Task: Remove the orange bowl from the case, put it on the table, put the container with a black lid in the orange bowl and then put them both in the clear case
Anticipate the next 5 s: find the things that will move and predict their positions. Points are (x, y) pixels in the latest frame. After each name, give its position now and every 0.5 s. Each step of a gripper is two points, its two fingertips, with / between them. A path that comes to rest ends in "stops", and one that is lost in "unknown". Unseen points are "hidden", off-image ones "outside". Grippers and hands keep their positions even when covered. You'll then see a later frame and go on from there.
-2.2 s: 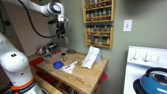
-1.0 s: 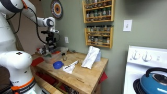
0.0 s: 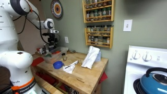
orange bowl: (57, 53) (57, 53) (57, 53) (57, 53) (57, 53) (57, 52) (58, 51) (60, 46) (63, 46) (67, 50) (68, 53)
gripper: (56, 45)/(51, 45) (60, 48)/(55, 48) (61, 50)/(56, 50) (61, 52)/(57, 52) (61, 53)/(58, 53) (60, 53)/(59, 53) (60, 49)/(60, 49) (62, 45)/(62, 45) (65, 45)/(65, 45) (70, 49)/(69, 49) (70, 54)/(70, 54)

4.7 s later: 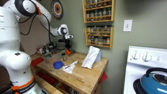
orange bowl: (68, 52) (68, 54) (69, 56) stops
glass jar with black lid: (64, 57) (64, 57) (64, 57) (64, 57) (64, 57) (64, 57) (64, 53) (65, 50) (67, 52) (68, 53) (68, 53)
gripper: (70, 51)/(70, 51) (70, 55)/(70, 55) (71, 53)/(69, 52) (68, 52)/(65, 51) (66, 55)/(63, 54) (65, 57)/(63, 56) (65, 54)/(62, 53) (66, 49)/(64, 48) (67, 51)/(65, 50) (68, 51)/(66, 50) (69, 53)/(66, 52)

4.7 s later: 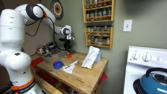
orange bowl: (69, 56) (69, 56) (69, 56) (69, 56) (69, 56) (69, 56) (69, 56) (69, 56) (69, 55) (69, 53) (67, 47)
glass jar with black lid: (68, 53) (68, 53) (68, 54) (68, 54) (68, 54) (68, 54) (68, 54) (69, 53) (69, 53) (69, 50) (67, 44)
gripper: (69, 52)/(66, 51) (70, 52)/(67, 51) (71, 51)/(68, 50) (71, 53)/(70, 51) (71, 56)/(71, 53) (69, 57)/(71, 54) (69, 57)/(71, 54) (68, 57)/(70, 54) (68, 57)/(70, 54) (69, 54)/(70, 52) (67, 47)/(68, 45)

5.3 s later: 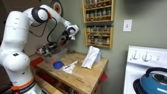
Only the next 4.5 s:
orange bowl: (63, 45) (59, 47) (58, 48) (58, 49) (57, 52) (57, 53) stops
glass jar with black lid: (63, 42) (59, 44) (58, 45) (58, 46) (57, 49) (57, 51) stops
gripper: (63, 45)/(64, 44) (58, 47)/(59, 46) (58, 47)/(59, 46) (57, 50)/(59, 48) (58, 52)/(59, 51) (58, 53)/(60, 52) (58, 54)/(59, 52) (58, 53)/(60, 50) (59, 51)/(61, 49) (60, 48)/(61, 45)

